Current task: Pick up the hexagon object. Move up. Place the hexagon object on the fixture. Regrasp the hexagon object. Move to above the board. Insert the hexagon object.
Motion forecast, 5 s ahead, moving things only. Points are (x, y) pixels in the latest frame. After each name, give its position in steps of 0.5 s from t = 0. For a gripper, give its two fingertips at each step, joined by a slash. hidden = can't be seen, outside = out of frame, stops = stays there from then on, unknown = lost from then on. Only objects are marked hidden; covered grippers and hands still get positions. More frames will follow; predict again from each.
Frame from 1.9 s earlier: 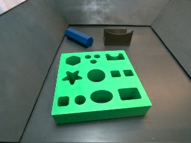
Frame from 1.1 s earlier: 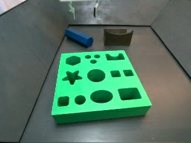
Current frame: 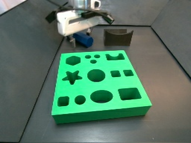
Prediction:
blue hexagonal peg: (79, 37) (78, 39) (78, 38) (78, 37) (77, 30) (76, 19) (75, 6) (76, 0) (91, 0) (100, 0) (109, 1)
gripper: (88, 41)/(76, 47) (85, 43)/(79, 46) (85, 42)/(80, 45) (85, 42)/(79, 44) (85, 34)/(79, 37) (85, 25)/(78, 27) (84, 11)/(77, 14) (87, 2)/(79, 4) (97, 1)/(88, 2) (107, 0)/(97, 1) (114, 3)/(104, 4)

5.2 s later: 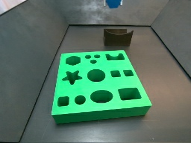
blue hexagonal peg: (113, 1) (119, 1) (120, 4) (119, 7) (119, 12) (119, 23) (120, 29) stops
gripper: (119, 6)/(109, 6) (127, 6)/(118, 7) (128, 6)/(118, 6) (128, 6)/(118, 6) (127, 15)/(117, 14) (125, 30)/(116, 30) (130, 31)/(111, 31) (135, 15)/(113, 15) (141, 2)/(117, 1) outside outside

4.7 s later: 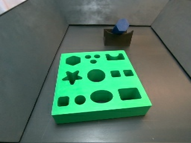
blue hexagonal peg: (120, 29) (120, 29) (119, 29) (119, 29) (119, 29) (119, 29) (119, 29) (119, 29) (119, 29) (119, 20) (120, 5)
gripper: outside outside outside outside outside outside (135, 2)/(113, 1) (131, 19)/(112, 19) (129, 31)/(111, 31) (125, 21)/(117, 22) (127, 3)/(118, 4)

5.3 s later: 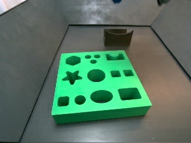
blue hexagonal peg: (118, 0) (114, 0) (110, 0) (103, 1) (94, 4) (88, 8) (82, 13) (79, 18) (77, 22) (74, 25) (72, 31)
gripper: outside outside outside outside outside outside outside outside (85, 9)/(69, 8) (83, 18)/(69, 16) (75, 27)/(62, 24)

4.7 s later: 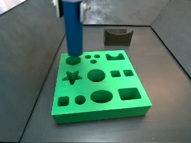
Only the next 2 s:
blue hexagonal peg: (73, 27) (72, 33) (70, 38) (72, 42) (76, 47)
gripper: (79, 22)/(65, 19) (75, 29)/(63, 27) (75, 32)/(62, 29) (78, 36)/(66, 32) (80, 42)/(70, 38)

